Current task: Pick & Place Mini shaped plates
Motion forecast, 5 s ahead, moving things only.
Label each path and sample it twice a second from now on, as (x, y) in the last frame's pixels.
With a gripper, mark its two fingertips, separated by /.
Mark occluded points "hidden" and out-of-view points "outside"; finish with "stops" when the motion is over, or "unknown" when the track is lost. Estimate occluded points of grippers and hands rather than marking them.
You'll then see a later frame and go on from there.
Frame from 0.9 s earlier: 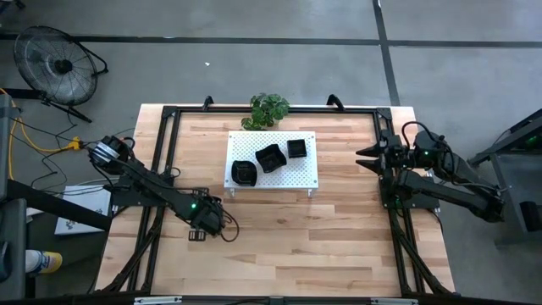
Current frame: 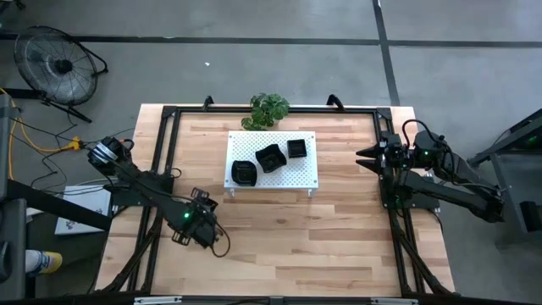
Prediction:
black mini plate: hidden (223, 206) (237, 177) (245, 174) stops
robot's left gripper: (198, 213)/(198, 214) (209, 208)/(209, 208) (221, 179)/(221, 179) (230, 168)/(230, 168) (232, 170)/(232, 170) (232, 171)/(232, 171) (233, 166)/(233, 166) (231, 166)/(231, 166) (232, 165)/(230, 167) (237, 157)/(232, 161) (230, 136)/(228, 142)
robot's right gripper: (355, 161)/(355, 153) (355, 161)/(355, 155) (355, 161)/(355, 154) (355, 161)/(355, 154) (355, 162)/(355, 155) (355, 162)/(355, 155) (355, 162)/(355, 155) (355, 162)/(355, 155) (355, 162)/(355, 155) (358, 160)/(357, 152) (360, 148)/(361, 140)

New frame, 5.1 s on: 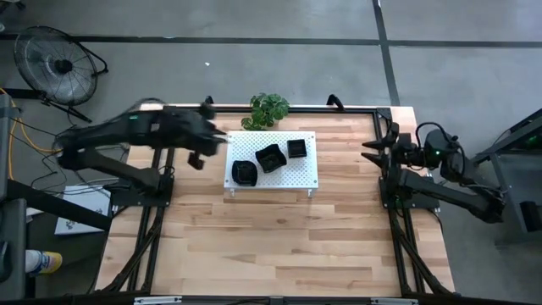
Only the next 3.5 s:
robot's left gripper: (226, 133)/(225, 138) (214, 155)/(214, 158) (208, 157)/(209, 160) (210, 158)/(211, 161) stops
robot's right gripper: (360, 152)/(361, 143) (350, 155)/(350, 147) (345, 160)/(345, 152) (342, 162)/(343, 154) stops

